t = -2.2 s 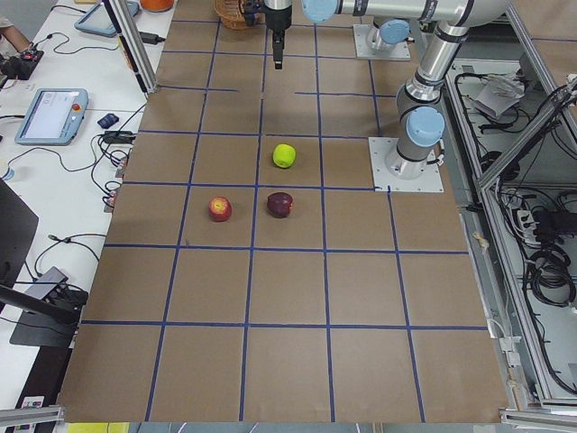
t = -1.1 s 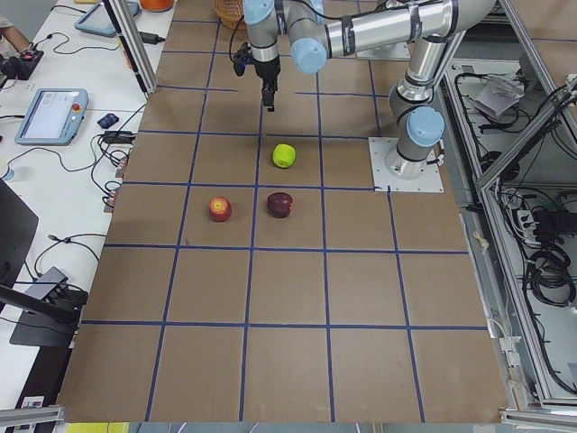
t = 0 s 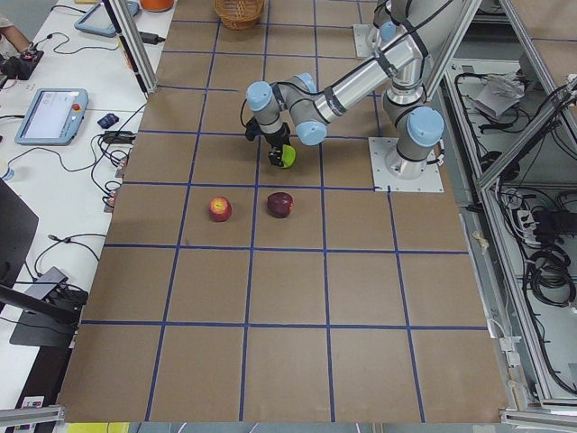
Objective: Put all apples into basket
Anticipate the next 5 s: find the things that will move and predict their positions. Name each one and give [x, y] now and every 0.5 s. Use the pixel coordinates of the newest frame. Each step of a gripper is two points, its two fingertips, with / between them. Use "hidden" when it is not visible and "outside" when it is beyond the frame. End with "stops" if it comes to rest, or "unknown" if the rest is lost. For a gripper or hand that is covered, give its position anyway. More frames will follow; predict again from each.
green apple: [284, 156] [276, 130] [267, 104] [264, 90] [264, 87] [265, 85] [265, 85] [265, 85] [265, 85] [265, 85] [263, 77]
robot's left gripper: [282, 166]/[288, 147] [280, 160]/[282, 145] [268, 121]/[266, 107] [267, 91]/[264, 78] [268, 91]/[264, 76] [258, 86]/[254, 68] [254, 117]/[255, 98] [259, 168]/[266, 149] [270, 202]/[278, 182] [276, 210]/[284, 190] [279, 211]/[286, 193]
robot's right gripper: outside outside outside [286, 5]/outside [272, 13]/[273, 1] [264, 23]/[265, 12] [263, 46]/[263, 35] [262, 73]/[262, 61] [262, 84]/[263, 72] [264, 90]/[264, 78] [265, 92]/[265, 81]

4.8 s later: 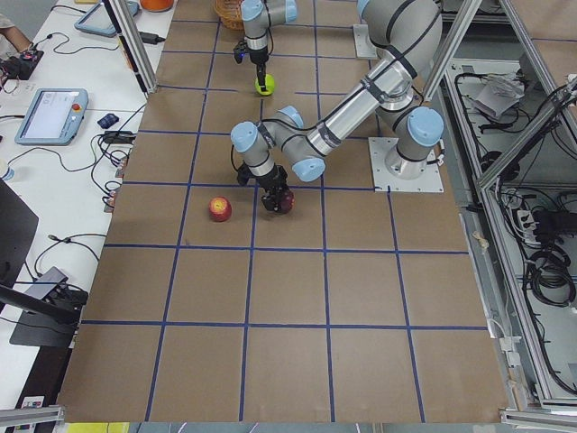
green apple: [265, 85] [260, 61] [255, 37] hidden hidden hidden hidden hidden hidden hidden hidden
dark red apple: [279, 204] [271, 174] [263, 145] [261, 124] [261, 105] [261, 87] hidden hidden hidden hidden [261, 87]
robot's left gripper: [280, 211]/[287, 192] [274, 206]/[280, 189] [264, 160]/[267, 144] [259, 108]/[256, 94] [264, 93]/[260, 80] [266, 92]/[263, 77] [256, 92]/[253, 75] [235, 132]/[238, 112] [219, 190]/[226, 169] [218, 218]/[226, 196] [219, 221]/[226, 200]
robot's right gripper: [265, 92]/[265, 80] [262, 86]/[262, 77] [253, 48]/[255, 39] [251, 6]/outside outside outside outside outside outside outside [244, 31]/[248, 19]

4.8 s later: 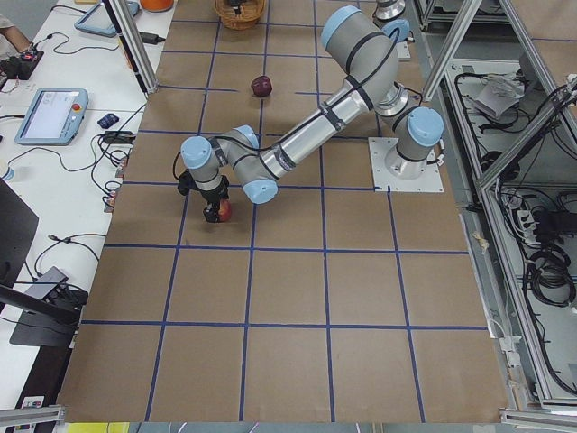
red-yellow apple: [220, 209] [224, 190] [228, 170] [232, 151] [239, 131] [246, 112] [256, 98] [264, 86] stops
robot's left gripper: [218, 221]/[226, 199] [219, 216]/[225, 198] [227, 191]/[232, 172] [234, 158]/[236, 140] [246, 139]/[244, 122] [250, 119]/[247, 105] [255, 96]/[250, 83] [268, 90]/[264, 79] [265, 83]/[260, 68] [268, 76]/[264, 59] [284, 68]/[284, 49]
robot's right gripper: [240, 16]/[245, 4] [250, 57]/[252, 45] [254, 81]/[255, 70] [263, 90]/[264, 79] [265, 94]/[265, 83] [261, 88]/[261, 79] [256, 40]/[258, 31] [252, 3]/outside outside [243, 4]/outside [243, 4]/outside

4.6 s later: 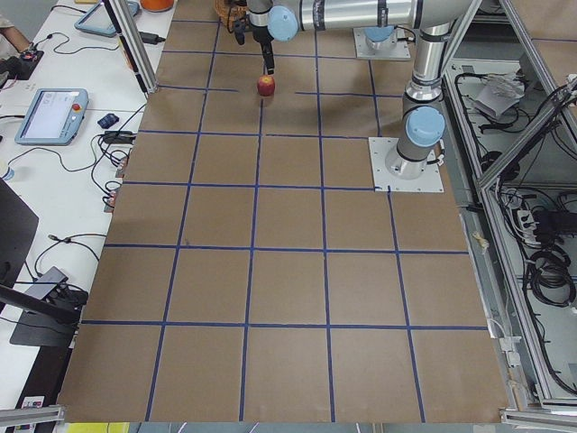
red-yellow apple: [266, 86] [266, 86] [266, 86] [266, 86] [266, 86] [266, 86] [266, 86] [263, 78] [255, 59] [251, 48] hidden
robot's left gripper: [271, 75]/[267, 58] [284, 68]/[285, 49] [279, 71]/[280, 51] [275, 74]/[277, 55] stops
robot's right gripper: [243, 5]/outside [243, 3]/outside outside [246, 25]/[250, 11] [258, 54]/[263, 42] [264, 78]/[268, 66] [265, 88]/[270, 76] [266, 91]/[270, 80] [260, 81]/[264, 71] [247, 32]/[252, 22] [246, 5]/outside

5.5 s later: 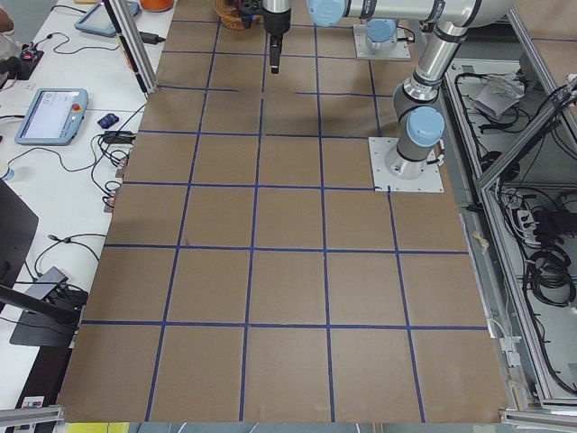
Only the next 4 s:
robot's right gripper: [245, 5]/outside [243, 12]/[246, 4] [244, 13]/[247, 3] [244, 1]/outside outside outside outside outside outside

